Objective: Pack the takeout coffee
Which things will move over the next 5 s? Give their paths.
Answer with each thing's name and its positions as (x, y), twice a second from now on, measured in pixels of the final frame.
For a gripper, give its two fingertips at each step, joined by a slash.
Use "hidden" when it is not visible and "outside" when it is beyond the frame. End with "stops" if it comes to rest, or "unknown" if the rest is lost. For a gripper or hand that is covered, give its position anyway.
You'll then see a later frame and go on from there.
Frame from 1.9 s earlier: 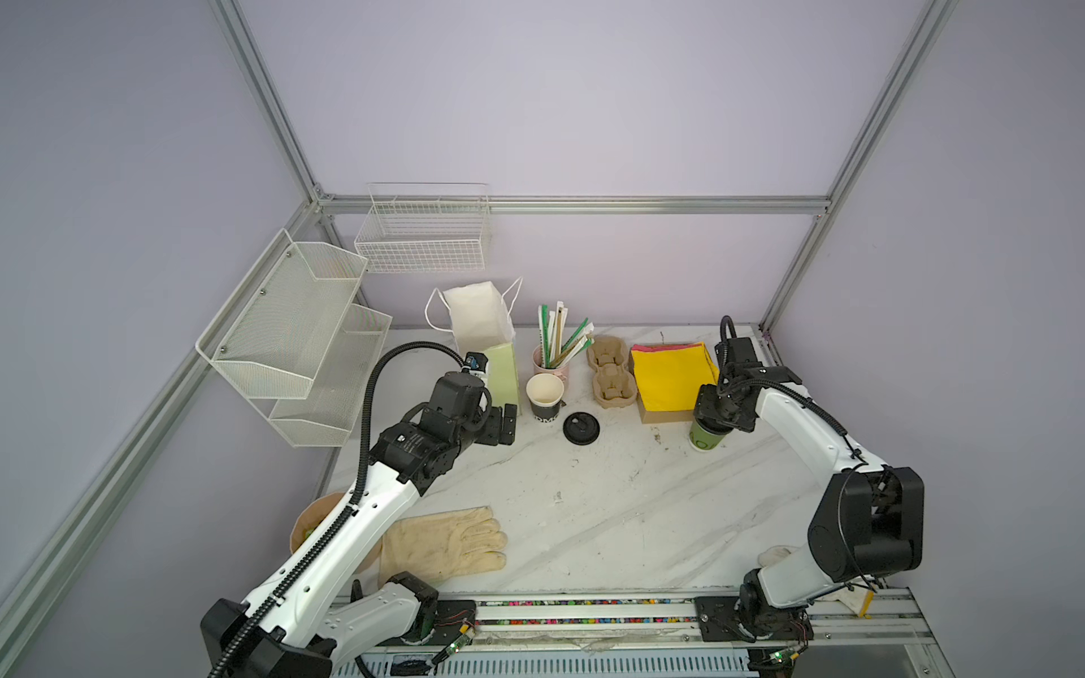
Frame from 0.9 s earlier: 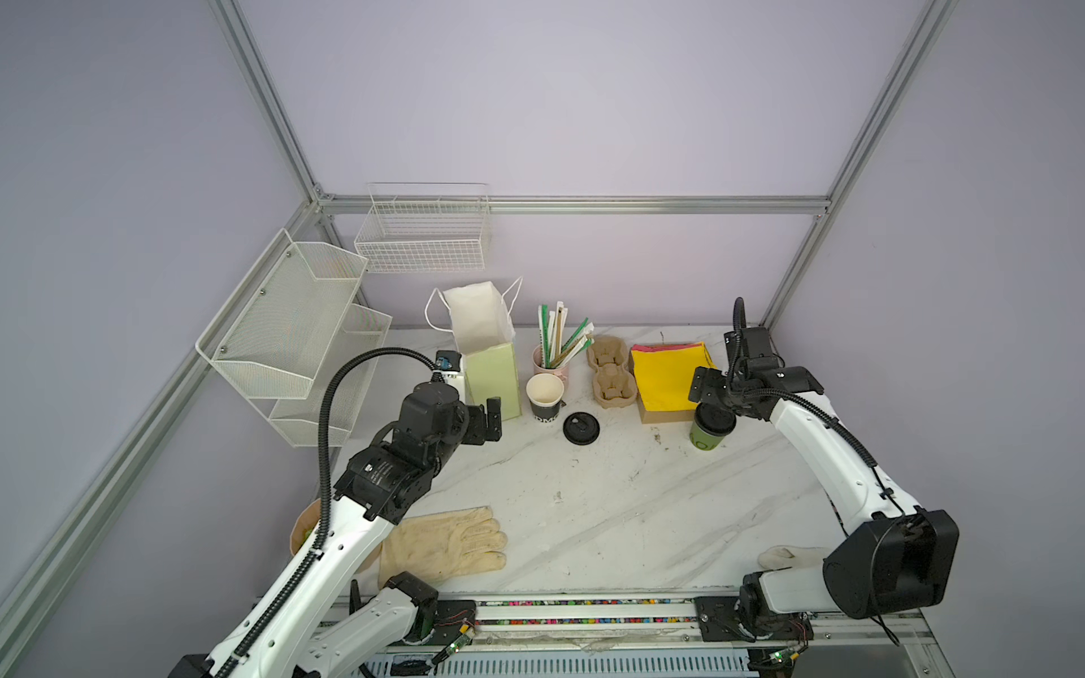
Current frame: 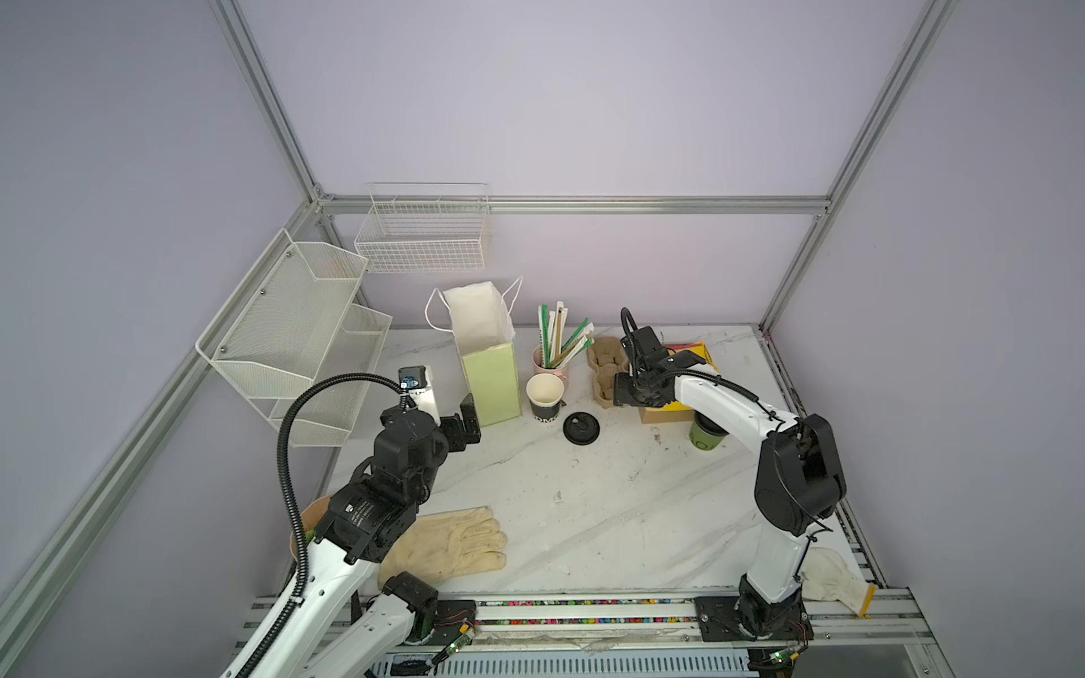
robot's right gripper: (616, 395)/(640, 397) (625, 379)/(644, 382) (622, 381)/(639, 384) (623, 386)/(634, 387) (625, 386)/(632, 387) (623, 382)/(633, 384) (624, 381)/(631, 382) (624, 380)/(627, 381) stops

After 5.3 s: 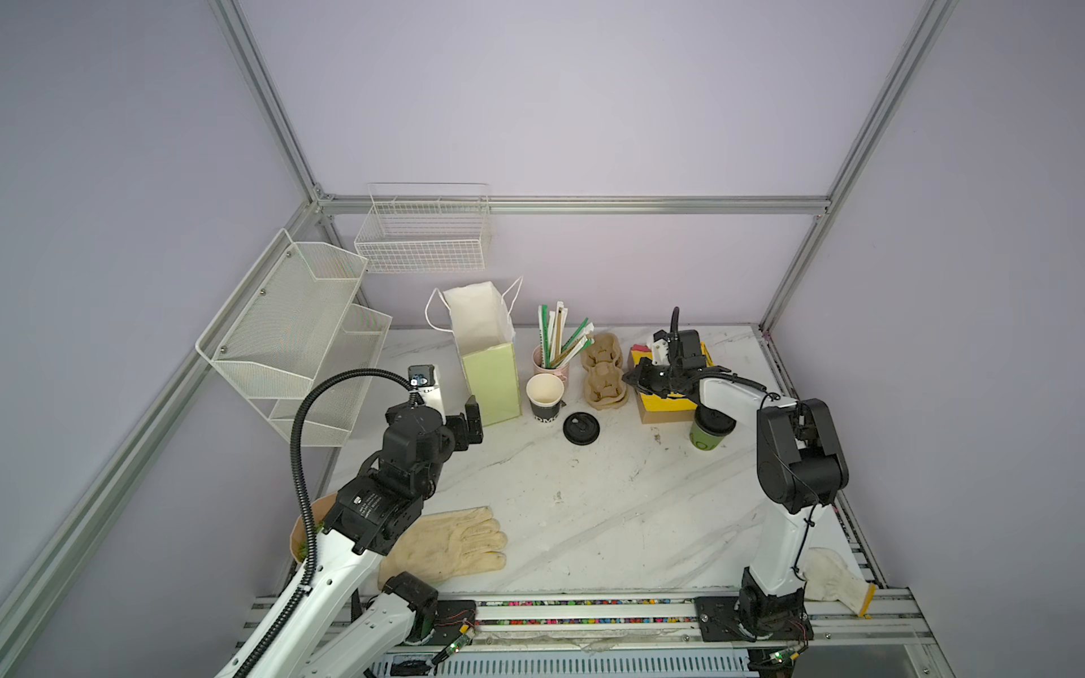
brown pulp cup carrier: (604, 366) (609, 359) (635, 379) (654, 449) (663, 457) stops
robot's left gripper: (419, 400)/(473, 398) (419, 400)/(473, 398) (419, 400)/(473, 398) (419, 400)/(473, 398) (420, 400)/(474, 399) (421, 401)/(475, 399) (422, 387)/(475, 382) (401, 366)/(452, 352) (424, 333)/(462, 318) (440, 342)/(462, 334) (448, 344)/(457, 341)
robot's right gripper: (622, 378)/(623, 378) (627, 360)/(627, 361) (662, 397)/(663, 398) (677, 465)/(678, 466) (685, 476)/(687, 478) (681, 439)/(703, 453) (627, 429)/(665, 440) (637, 438)/(678, 447) stops

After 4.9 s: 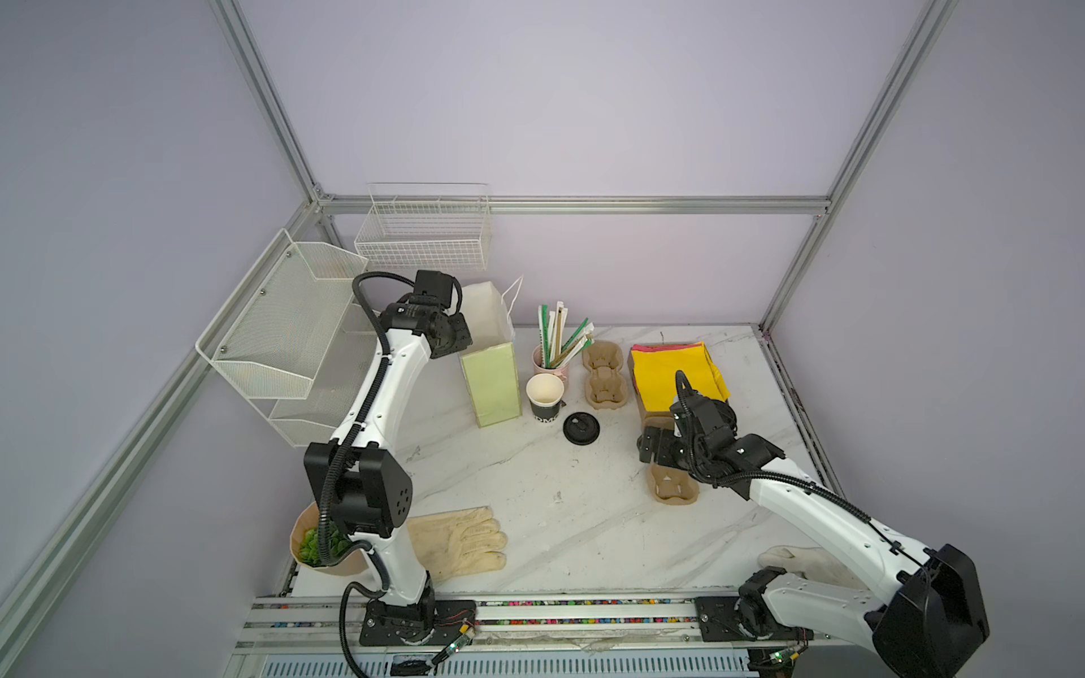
green and white paper bag: (485, 353) (482, 354) (479, 353) (470, 341) (473, 347) (514, 407) (561, 442) (585, 444) (591, 441) (597, 435) (598, 434)
robot's left gripper: (447, 343)/(458, 340) (450, 335)/(452, 334) (450, 336)/(451, 335) (434, 320)/(435, 320) (423, 346)/(425, 346) (474, 406)/(475, 406) (526, 431)/(527, 431) (550, 433)/(551, 433) (556, 431)/(557, 430) (560, 425)/(561, 424) (550, 426)/(571, 419)

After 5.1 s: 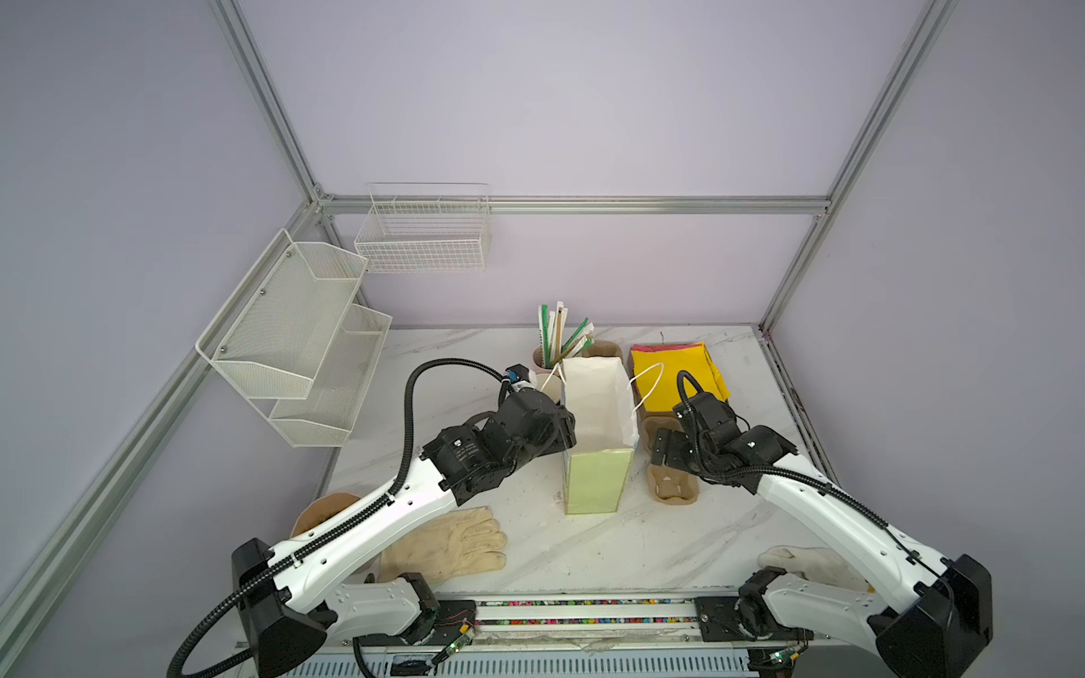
robot's left gripper: (542, 427)/(574, 418) (497, 388)/(549, 388) (443, 397)/(500, 404) stops

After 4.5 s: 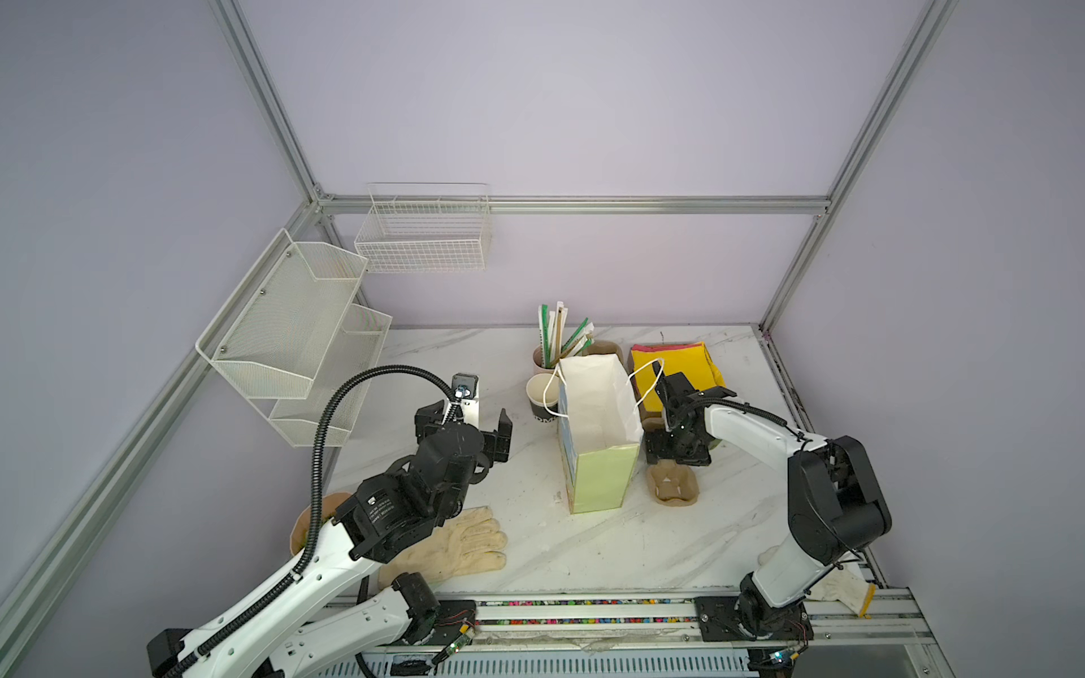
brown pulp cup carrier: (670, 461) (669, 461) (668, 461) (670, 456) (675, 450) (683, 434) (697, 407) (711, 380) (713, 361) (688, 359) (644, 372)
robot's left gripper: (448, 402)/(503, 412) (448, 402)/(503, 412) (448, 402)/(503, 412) (449, 403)/(505, 413) (461, 423)/(513, 430) (493, 475)/(536, 474) (519, 494)/(558, 488) (537, 498)/(574, 491) (548, 498)/(585, 492) (551, 473)/(590, 471) (489, 425)/(535, 425)
robot's right gripper: (649, 461)/(685, 463) (647, 461)/(683, 462) (649, 461)/(681, 461) (652, 453)/(683, 454) (657, 447)/(689, 449) (667, 432)/(700, 436) (679, 405)/(714, 410) (695, 376)/(732, 382) (692, 357)/(729, 362) (669, 357)/(703, 358) (620, 373)/(655, 367)

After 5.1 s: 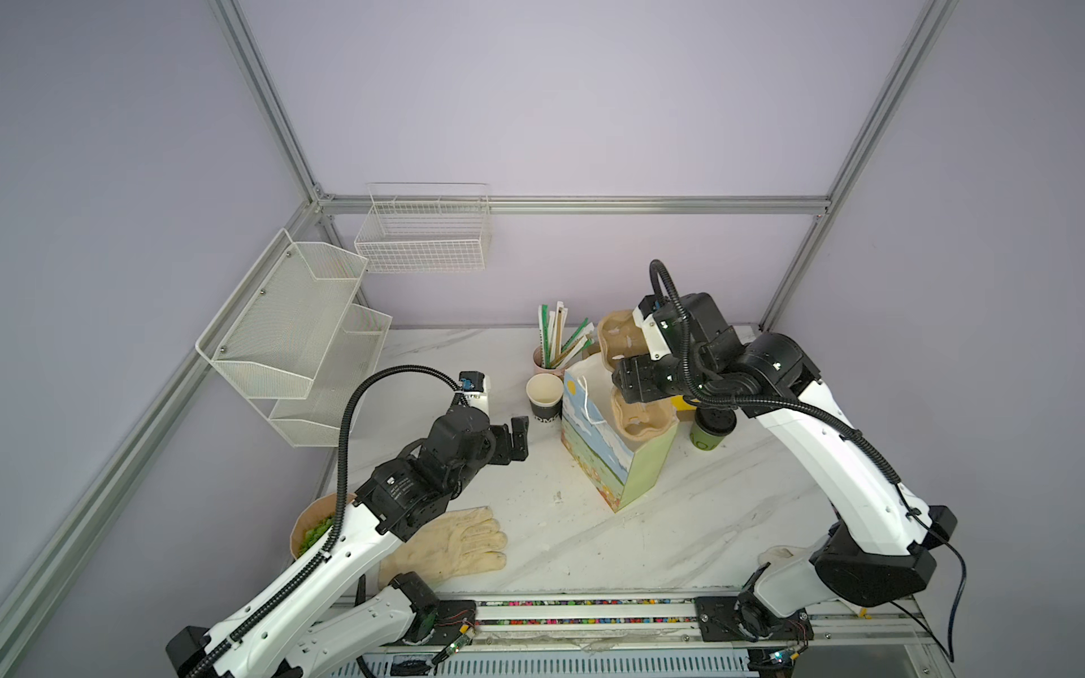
brown pulp cup carrier: (634, 376) (626, 381) (622, 385) (621, 396) (622, 412) hidden hidden hidden hidden hidden hidden
robot's left gripper: (477, 418)/(526, 420) (451, 414)/(503, 419) stops
robot's right gripper: (613, 379)/(649, 371) (606, 383)/(643, 371) (603, 382)/(639, 369) (602, 405)/(636, 390) (603, 424)/(636, 409) (606, 437)/(638, 423) (614, 447)/(646, 436) (613, 457)/(644, 447) (613, 467)/(644, 457) stops

